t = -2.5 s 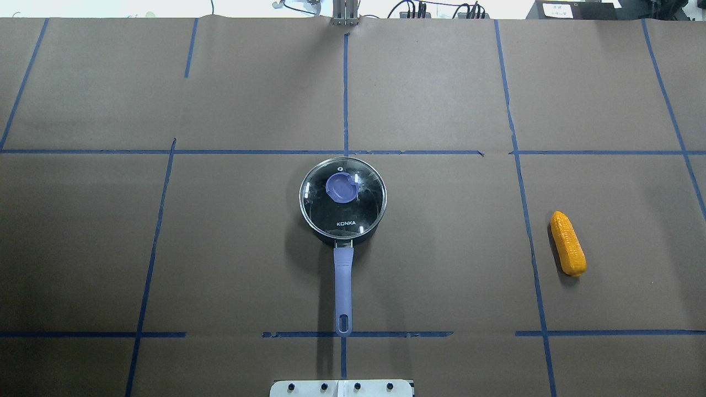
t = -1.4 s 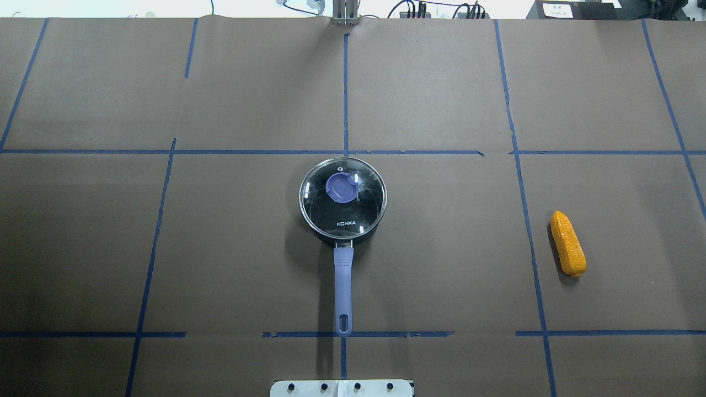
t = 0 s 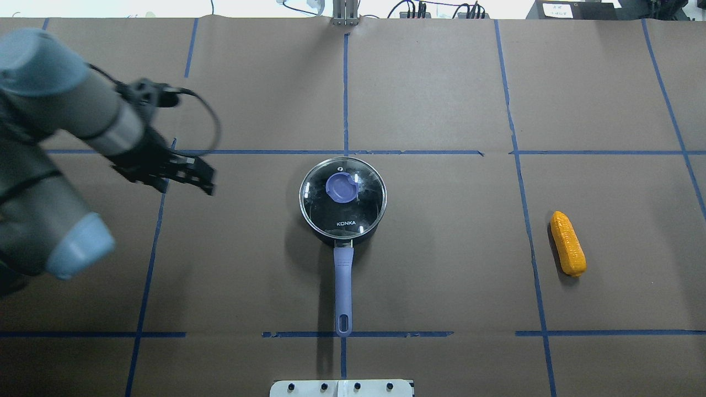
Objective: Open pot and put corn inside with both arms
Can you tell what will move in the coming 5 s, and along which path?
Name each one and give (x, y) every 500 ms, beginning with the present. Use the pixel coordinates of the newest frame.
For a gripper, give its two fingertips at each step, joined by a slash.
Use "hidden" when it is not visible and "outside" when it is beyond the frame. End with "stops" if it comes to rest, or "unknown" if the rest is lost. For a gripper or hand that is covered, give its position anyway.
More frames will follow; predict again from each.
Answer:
glass lid with blue knob: (343, 197) (343, 197) (343, 197) (346, 198) (343, 197) (343, 197) (343, 197) (343, 194) (292, 191) (226, 207) (207, 227)
robot's left gripper: (169, 187)/(212, 189) (295, 189)/(343, 188) (306, 184)/(352, 185) (313, 192)/(359, 193) (319, 191)/(365, 192) (320, 190)/(365, 192) (320, 189)/(364, 191) (326, 188)/(357, 189) (281, 180)/(314, 181) (203, 197)/(236, 201) (189, 218)/(220, 221)

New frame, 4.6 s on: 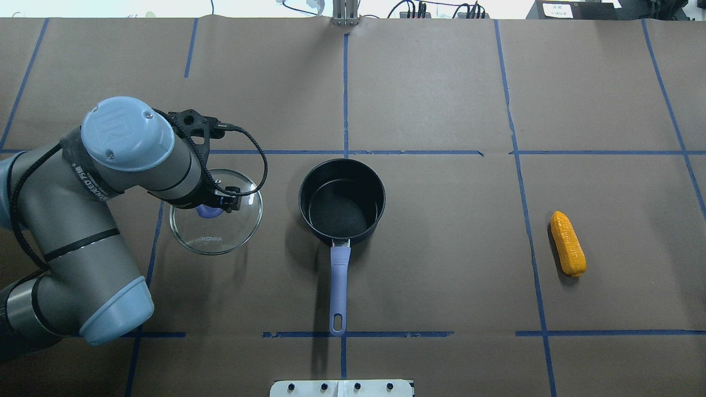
glass lid with blue knob: (215, 212) (208, 228) stops
yellow corn cob: (568, 244) (568, 244) (568, 244) (568, 244) (568, 244) (568, 244) (529, 233) (440, 209) (369, 198) (349, 204) (327, 204)
robot's left gripper: (197, 201)/(230, 205) (191, 219)/(222, 222) (192, 221)/(221, 224) (170, 213)/(212, 216) (146, 206)/(190, 208) (143, 203)/(188, 205) (142, 200)/(187, 202) (139, 196)/(184, 198) (138, 196)/(184, 197) (133, 193)/(178, 194) (66, 170)/(112, 178)
robot's right gripper: outside outside (700, 212)/outside (622, 221)/(657, 222) (568, 238)/(606, 239) (544, 243)/(580, 242) (548, 244)/(564, 244) (439, 210)/(456, 212) (352, 194)/(370, 199) (332, 198)/(351, 204) (346, 182)/(389, 196)

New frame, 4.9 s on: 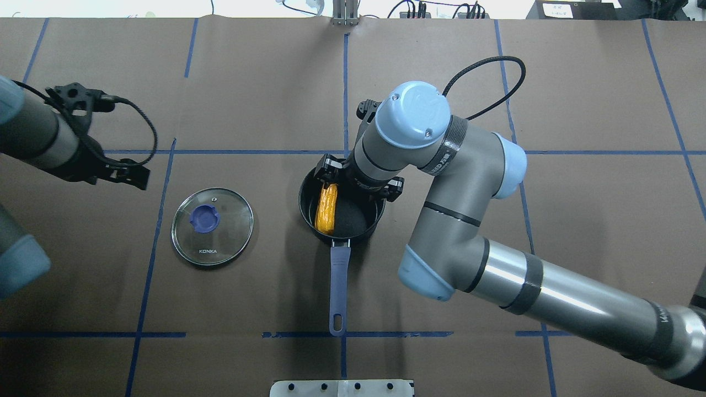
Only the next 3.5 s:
robot's left gripper: (96, 179)/(142, 184) outside/(12, 158) outside outside outside outside outside outside
robot's right gripper: (327, 190)/(367, 202) (464, 158)/(505, 172) (647, 173)/(684, 173) outside outside stops

